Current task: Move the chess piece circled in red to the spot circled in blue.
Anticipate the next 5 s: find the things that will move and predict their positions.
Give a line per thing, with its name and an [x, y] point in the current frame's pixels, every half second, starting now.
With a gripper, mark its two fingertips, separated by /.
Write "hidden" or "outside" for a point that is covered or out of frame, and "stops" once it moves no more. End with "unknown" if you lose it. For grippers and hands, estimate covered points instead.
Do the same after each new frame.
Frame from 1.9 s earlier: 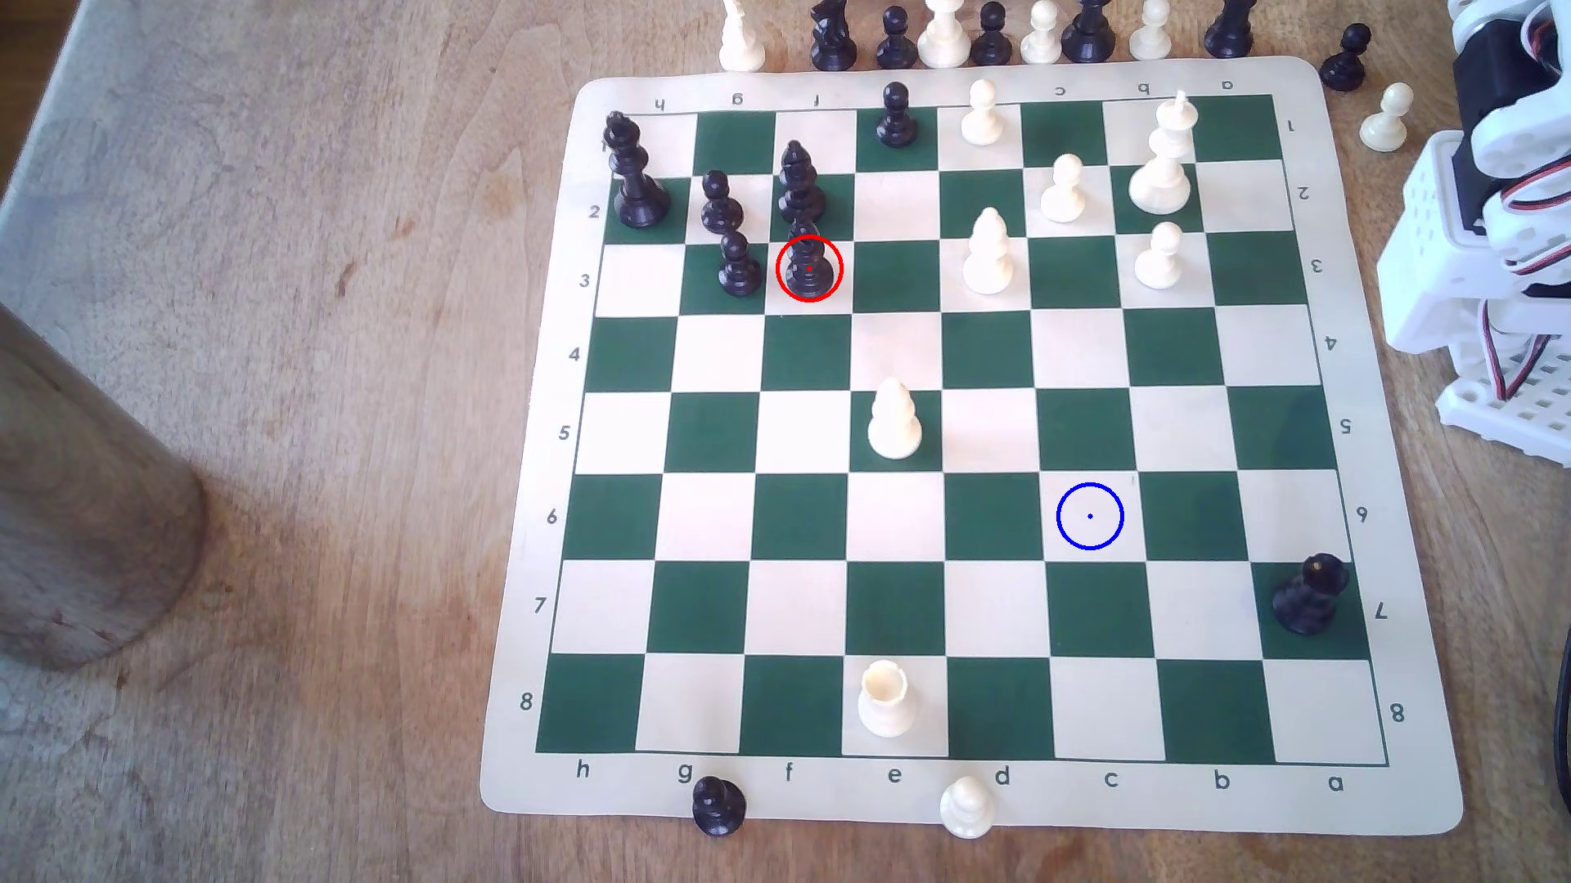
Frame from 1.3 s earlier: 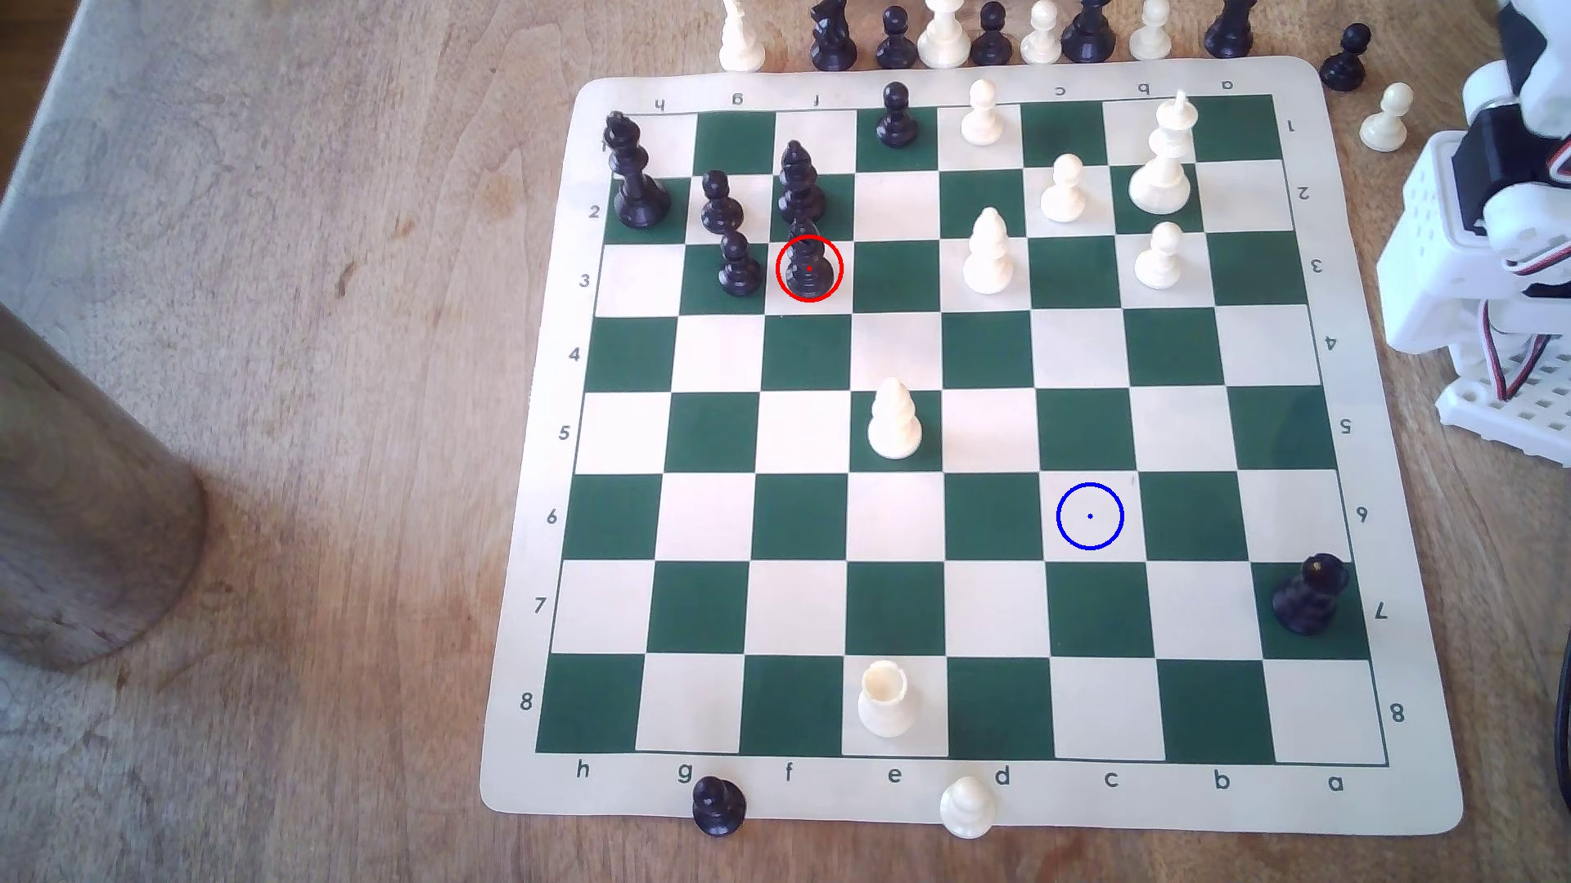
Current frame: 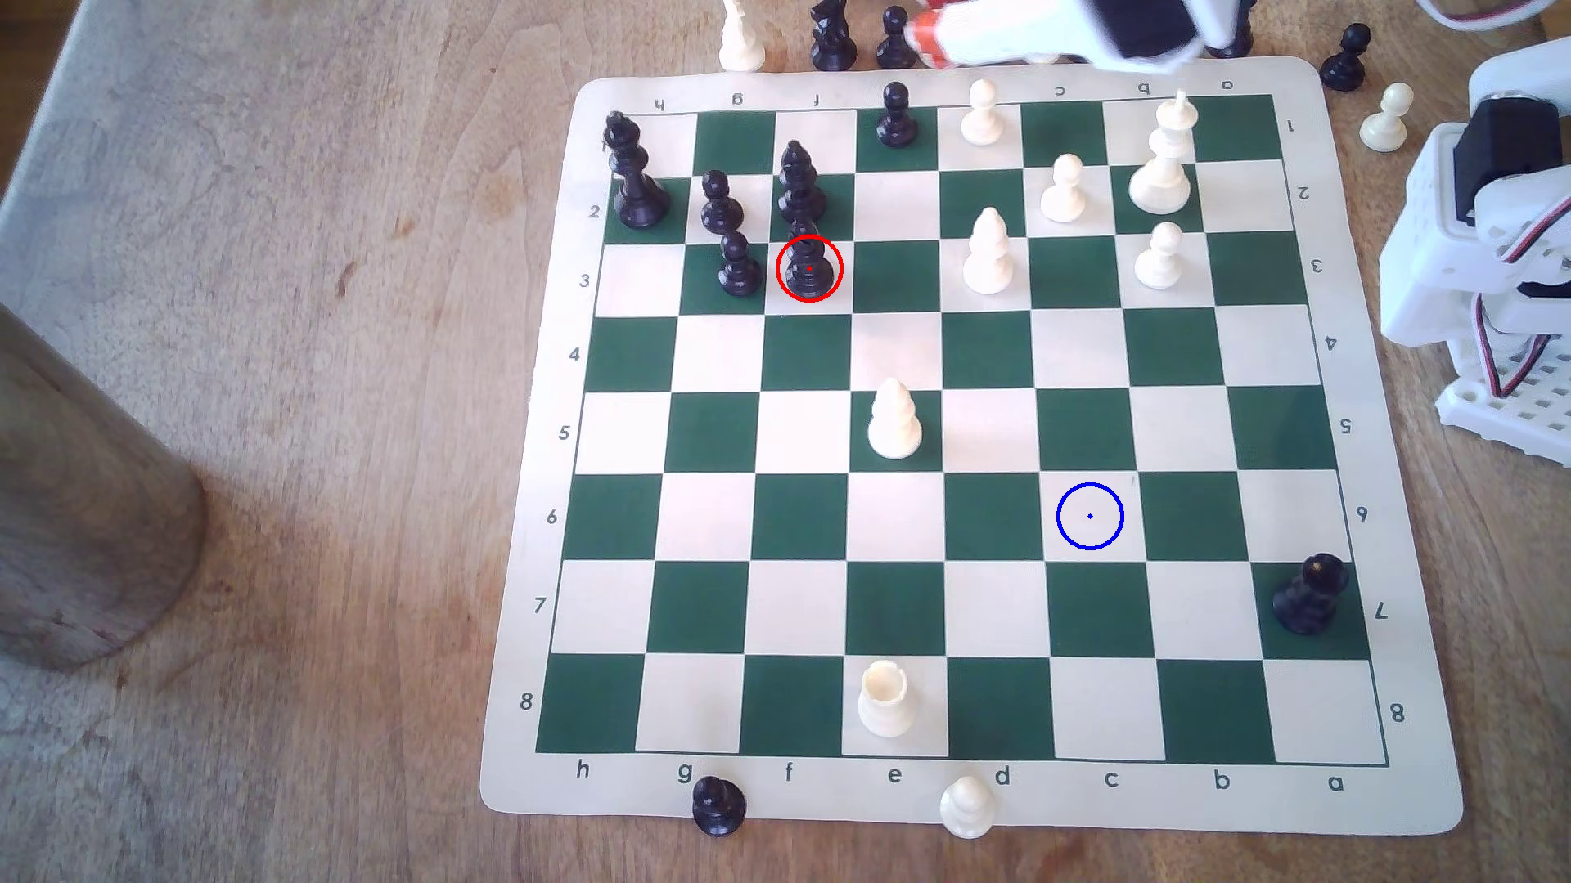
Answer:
gripper: [900, 31]/[905, 10] [844, 93]/[855, 75] [798, 169]/[825, 137] [788, 223]/[814, 193] [795, 250]/[820, 220] [778, 261]/[803, 231] [778, 261]/[797, 238] [781, 270]/[782, 270] [807, 264]/[840, 225] [808, 273]/[836, 238] [820, 287]/[831, 271]

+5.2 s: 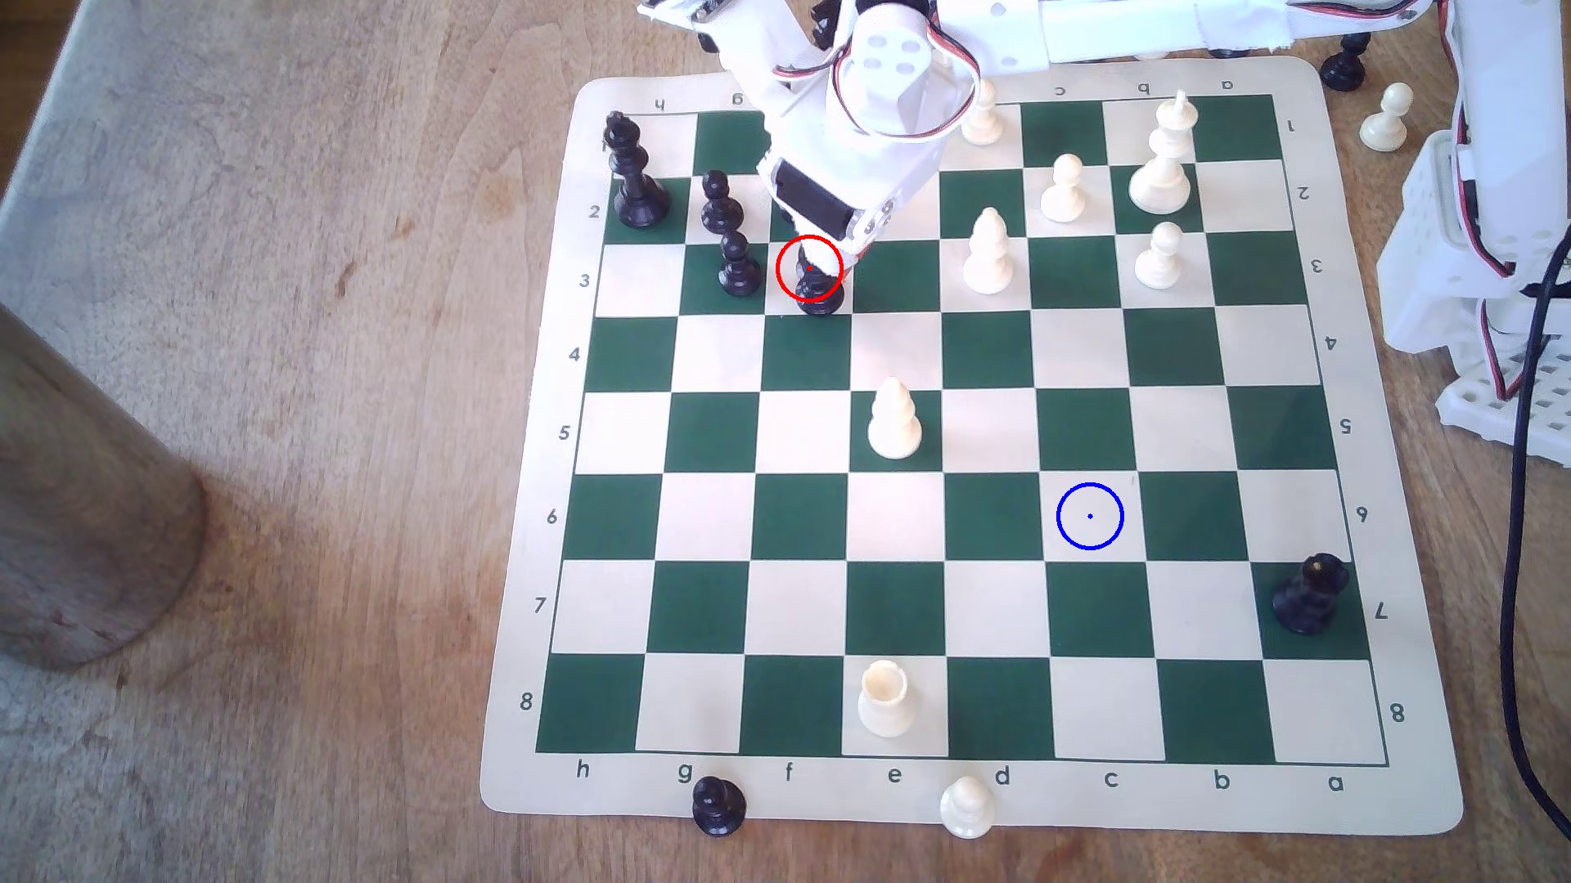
black chess pawn: [820, 280] [820, 280] [820, 280] [823, 282] [827, 287] [923, 218] [1082, 427] [1092, 499] stops
gripper: [820, 289]/[823, 285] [813, 291]/[851, 238] [790, 271]/[823, 228] [786, 279]/[808, 250] [795, 283]/[803, 270] [906, 209]/[913, 195] [1084, 454]/[1083, 436] [1077, 517]/[1076, 499] [1069, 522]/[1068, 504] [1080, 511]/[1075, 452] [1173, 399]/[1163, 323]

